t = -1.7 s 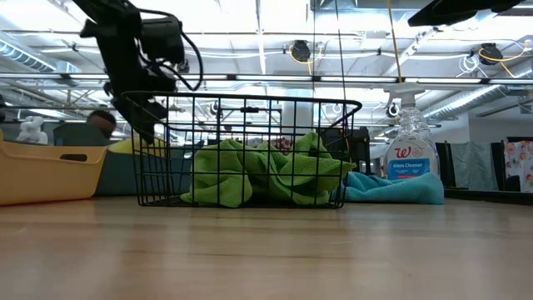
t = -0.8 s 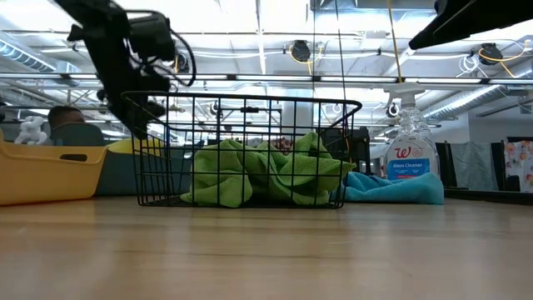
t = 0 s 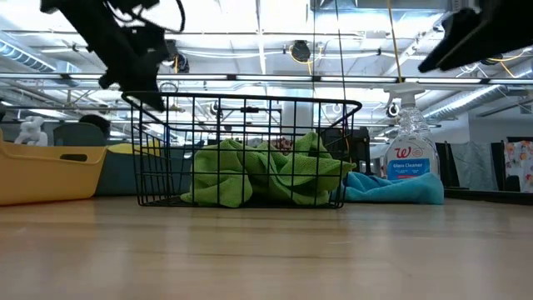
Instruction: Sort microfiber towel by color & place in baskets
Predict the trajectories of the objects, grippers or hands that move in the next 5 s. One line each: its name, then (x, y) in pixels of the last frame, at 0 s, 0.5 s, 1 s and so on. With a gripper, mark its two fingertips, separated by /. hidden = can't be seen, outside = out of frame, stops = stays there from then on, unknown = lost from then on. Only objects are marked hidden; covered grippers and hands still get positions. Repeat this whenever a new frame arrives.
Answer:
blue microfiber towel: (388, 189) (388, 189) (388, 189) (392, 171) (396, 150) (402, 116) (392, 56) (353, 38) (353, 48) (360, 51) (377, 69)
robot's left gripper: (164, 107)/(164, 107) (204, 53)/(204, 52) (210, 53)/(211, 52) (211, 51)/(212, 50) (214, 47)/(215, 46) (251, 27)/(252, 26) (260, 9)/outside outside outside outside outside/(352, 4)
robot's right gripper: (439, 68)/(420, 70) (406, 148)/(401, 140) (380, 171)/(378, 162) (377, 209)/(376, 201) (379, 185)/(379, 185) (397, 68)/(397, 68) outside outside outside outside outside

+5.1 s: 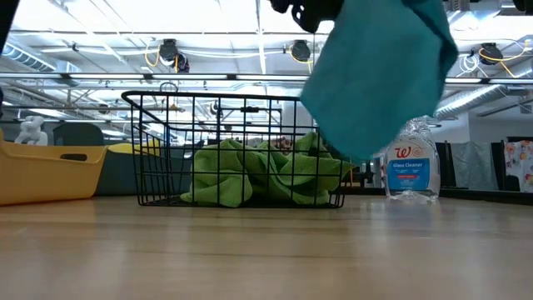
blue microfiber towel: (380, 72) (357, 79) (375, 100) (398, 121) (388, 121) (412, 117) (435, 90) (458, 64) (437, 46) (405, 49) (392, 51)
robot's left gripper: outside/(352, 8) outside outside outside outside outside outside outside outside outside outside
robot's right gripper: outside outside outside outside outside/(364, 2) outside outside outside outside outside/(490, 11) outside

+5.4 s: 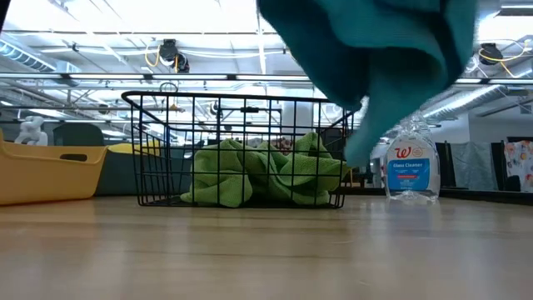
blue microfiber towel: (375, 50) (368, 55) (371, 42) (381, 41) (362, 53) (344, 62) (338, 70) (336, 80) (335, 90) (328, 79) (321, 60)
robot's left gripper: outside outside outside outside outside outside (355, 11)/(355, 10) (334, 18)/(334, 18) outside outside outside
robot's right gripper: outside outside (376, 0)/(376, 0) (381, 9)/(382, 9) (367, 10)/(367, 10) (344, 32)/(344, 32) (336, 26)/(336, 27) (346, 50)/(346, 58) (355, 69)/(353, 80) (323, 69)/(323, 70) (321, 39)/(321, 39)

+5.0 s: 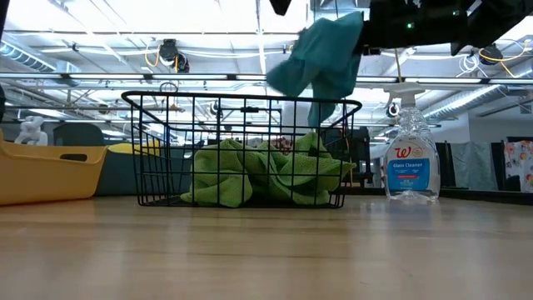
blue microfiber towel: (321, 60) (323, 61) (330, 45) (340, 43) (312, 22) (252, 24) (174, 36) (60, 67) (35, 127) (25, 133) (27, 138)
robot's left gripper: outside (308, 2)/outside (306, 43)/(318, 35) (330, 28)/(332, 26) outside outside (179, 15)/(179, 14) (79, 50)/(79, 50) (29, 111)/(30, 111) (4, 124)/(7, 125) (4, 117)/(12, 119)
robot's right gripper: (321, 39)/(321, 39) (320, 37)/(320, 37) (322, 19)/(322, 19) (323, 19)/(321, 23) (332, 46)/(327, 59) (345, 68)/(338, 80) (346, 71)/(338, 80) (346, 69)/(337, 78) (345, 68)/(337, 79) (344, 65)/(336, 76) (346, 70)/(338, 80)

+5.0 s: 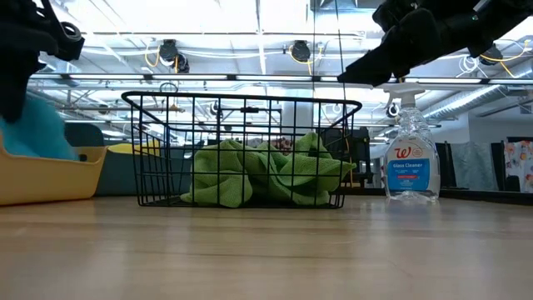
blue microfiber towel: (27, 138) (20, 148) (21, 149) (23, 152) (24, 159) (24, 156) (26, 152) (27, 152) (27, 152) (27, 152) hidden
robot's left gripper: (4, 117)/(12, 119) (3, 87)/(8, 84) outside (37, 152)/(37, 152) (35, 171)/(34, 172) (59, 135)/(59, 135) (49, 70)/(48, 68) outside outside outside (99, 67)/(100, 65)
robot's right gripper: (346, 70)/(338, 80) (348, 74)/(339, 83) (348, 74)/(339, 83) (347, 72)/(338, 81) (346, 70)/(338, 79) (346, 70)/(338, 79) (351, 79)/(342, 89) (349, 76)/(340, 85) (350, 77)/(341, 86) (351, 79)/(342, 87) (356, 29)/(338, 51)

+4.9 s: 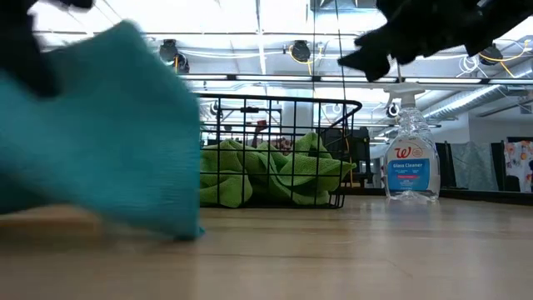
blue microfiber towel: (98, 140) (235, 29) (316, 10) (309, 10) (306, 7) (306, 5) (306, 4) (306, 3) (318, 4) (295, 5) (153, 16)
robot's left gripper: (52, 112)/(52, 111) outside outside outside outside outside outside outside outside outside (141, 24)/(143, 21)
robot's right gripper: (354, 47)/(339, 64) outside/(338, 9) outside/(323, 7) outside outside outside outside outside outside outside/(315, 11) (337, 27)/(326, 39)

